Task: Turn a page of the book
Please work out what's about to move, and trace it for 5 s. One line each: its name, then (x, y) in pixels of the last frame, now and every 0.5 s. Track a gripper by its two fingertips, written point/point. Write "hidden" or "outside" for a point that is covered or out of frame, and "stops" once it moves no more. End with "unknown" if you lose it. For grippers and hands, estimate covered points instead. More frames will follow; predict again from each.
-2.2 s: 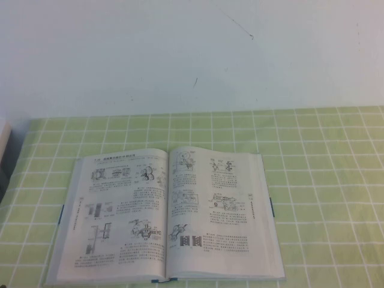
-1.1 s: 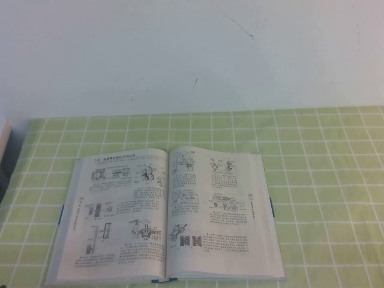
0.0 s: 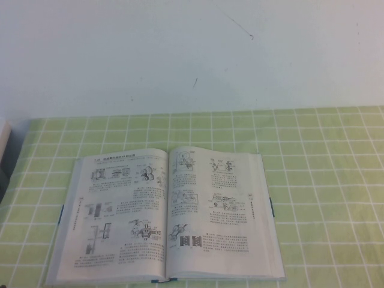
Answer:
robot's left gripper: outside outside outside outside outside outside outside outside outside (3, 175)/(3, 175) (71, 201)/(71, 201)

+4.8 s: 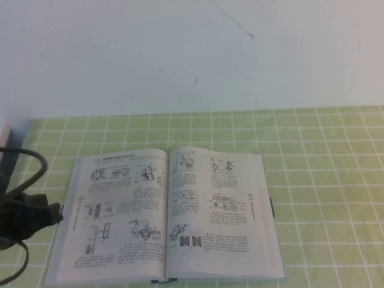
printed book page: (218, 212) (218, 212) (218, 212) (218, 212) (218, 212) (218, 212) (218, 212) (199, 204) (217, 211) stops
robot's left gripper: (46, 199)/(46, 199) (100, 191)/(100, 191) (117, 192)/(117, 192) (120, 205)/(120, 205) (126, 206)/(126, 206) (160, 215)/(160, 215) (163, 225)/(164, 225) stops
robot's right gripper: outside (383, 224)/(383, 224) (291, 171)/(291, 171) (252, 187)/(270, 183) (244, 211)/(263, 209) (244, 212)/(262, 211) (240, 211)/(258, 211) (210, 203)/(225, 206) (205, 195)/(218, 199) (247, 205)/(264, 203) (249, 209)/(266, 207)

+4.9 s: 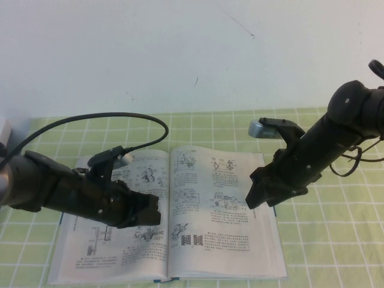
printed book page: (218, 212) (217, 211) (205, 205) (187, 199) (201, 205) (215, 211) (204, 206) (187, 198) (195, 198) (208, 201) (217, 203)
robot's left gripper: (164, 225)/(164, 225) (165, 224)/(165, 224) (165, 224)/(165, 224) (166, 223)/(166, 223) (166, 223)/(166, 223) (167, 223)/(167, 223) (167, 223)/(167, 223) (168, 223)/(168, 223) (168, 222)/(168, 222) (172, 224)/(172, 224) (180, 230)/(180, 230)
robot's right gripper: (249, 205)/(266, 204) (237, 208)/(253, 209) (219, 205)/(234, 208) (187, 188)/(203, 192) (197, 191)/(213, 193) (231, 207)/(250, 205) (238, 217)/(259, 217) (198, 204)/(213, 208) (179, 168)/(187, 174) (197, 186)/(211, 192) (229, 211)/(248, 214)

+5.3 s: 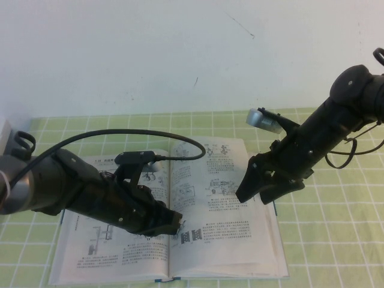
printed book page: (217, 205) (211, 191) (200, 184) (201, 185) (202, 186) (200, 192) (202, 187) (198, 184) (180, 188) (142, 206) (119, 216)
robot's left gripper: (179, 230)/(179, 230) (180, 229)/(180, 229) (179, 218)/(179, 218) (161, 223)/(161, 223) (163, 230)/(163, 230) (164, 232)/(164, 232) (211, 287)/(211, 287) (205, 266)/(205, 266) (201, 255)/(201, 255) (191, 244)/(191, 244) (163, 231)/(163, 231)
robot's right gripper: (240, 199)/(259, 201) (211, 190)/(228, 195) (193, 169)/(208, 178) (190, 167)/(204, 175) (198, 159)/(216, 165) (180, 185)/(201, 186) (177, 179)/(198, 181) (175, 178)/(197, 180) (186, 166)/(206, 169) (240, 174)/(241, 174) (231, 206)/(231, 206)

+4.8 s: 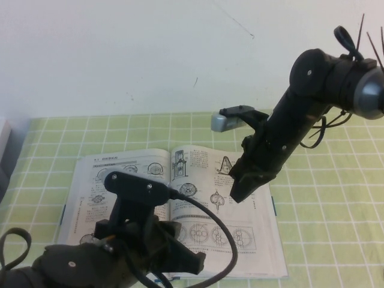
robot's left gripper: (178, 229)/(178, 229) (159, 242)/(159, 242) (182, 254)/(182, 254) outside (91, 199)/(92, 199) (44, 216)/(44, 216) (57, 220)/(57, 220) (57, 220)/(57, 220) (56, 221)/(56, 221) outside outside
robot's right gripper: (235, 197)/(235, 197) (231, 217)/(231, 217) (240, 214)/(240, 214) (315, 119)/(315, 119) outside outside outside outside stops

